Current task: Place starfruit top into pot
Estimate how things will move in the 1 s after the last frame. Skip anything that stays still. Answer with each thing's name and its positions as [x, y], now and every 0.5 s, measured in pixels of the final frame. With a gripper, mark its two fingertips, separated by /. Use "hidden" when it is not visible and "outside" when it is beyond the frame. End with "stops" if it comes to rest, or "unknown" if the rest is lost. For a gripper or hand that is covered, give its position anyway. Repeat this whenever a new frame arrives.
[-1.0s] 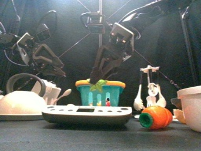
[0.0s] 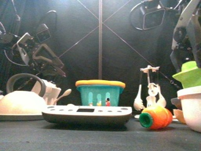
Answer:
green starfruit top: [191, 76] [199, 87] hidden
right gripper: [183, 76]/[200, 71] [195, 86]/[200, 80] [196, 86]/[200, 83]

